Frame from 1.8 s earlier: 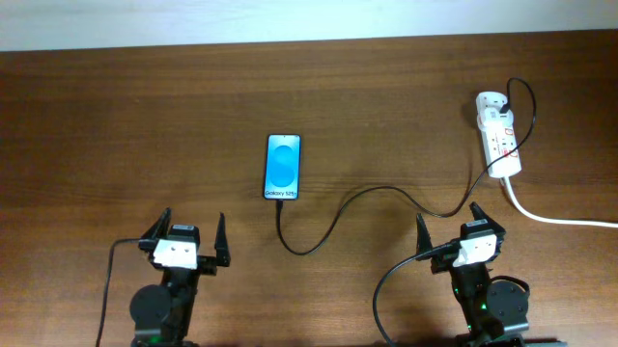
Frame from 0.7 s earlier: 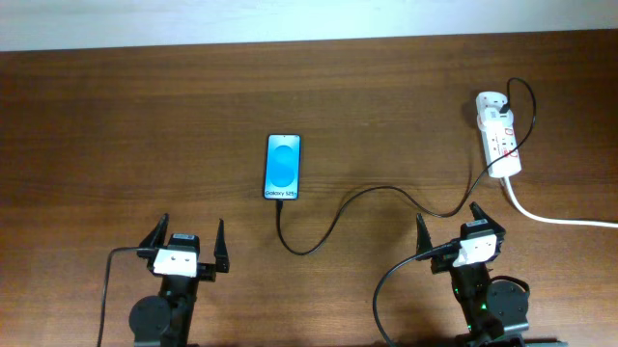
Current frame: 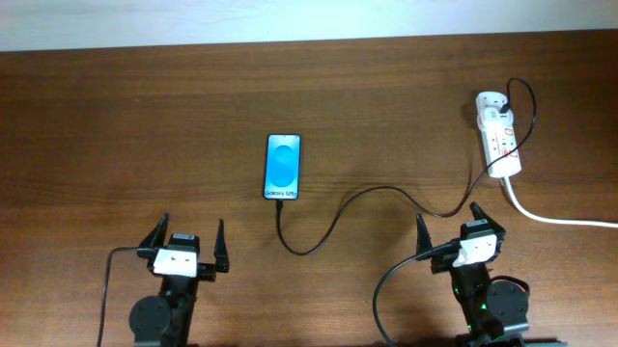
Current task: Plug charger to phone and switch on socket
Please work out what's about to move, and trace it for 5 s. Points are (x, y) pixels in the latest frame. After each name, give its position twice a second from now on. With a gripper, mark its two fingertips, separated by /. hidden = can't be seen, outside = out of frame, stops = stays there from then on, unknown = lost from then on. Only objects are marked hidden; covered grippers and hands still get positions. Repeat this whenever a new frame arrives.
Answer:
robot's right gripper: (420, 214)/(470, 204) (421, 212)/(473, 201) (425, 179)/(479, 167) (477, 103)/(524, 106) (579, 101)/(609, 131) (543, 104)/(580, 127) (524, 128)/(557, 149) (510, 128)/(541, 149) (508, 130)/(539, 152) (506, 133)/(536, 156) (536, 124)/(566, 152)

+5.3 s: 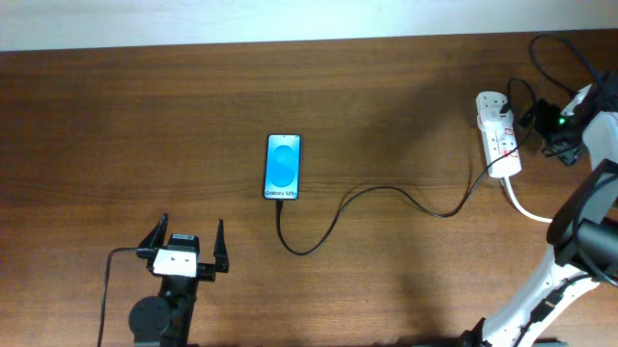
robot's right gripper: (519, 121)/(551, 147) (509, 128)/(542, 152) (508, 129)/(540, 154) (508, 130)/(540, 155) (580, 68)/outside (513, 47)/(569, 60) (514, 97)/(580, 103) (502, 105)/(571, 101) (469, 130)/(538, 116) (440, 200)/(497, 189) (431, 206)/(485, 195)

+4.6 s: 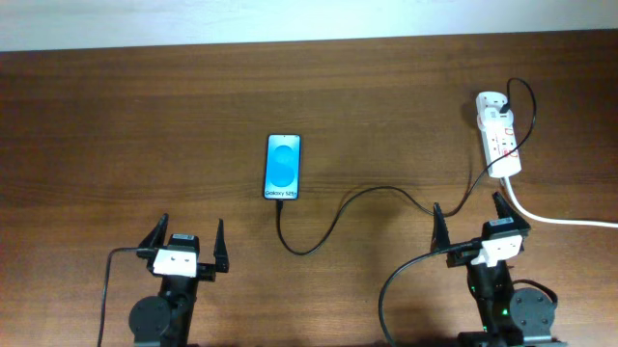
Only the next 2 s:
robot's right gripper: (437, 203)/(493, 193) (431, 206)/(485, 195) (427, 213)/(479, 203) stops

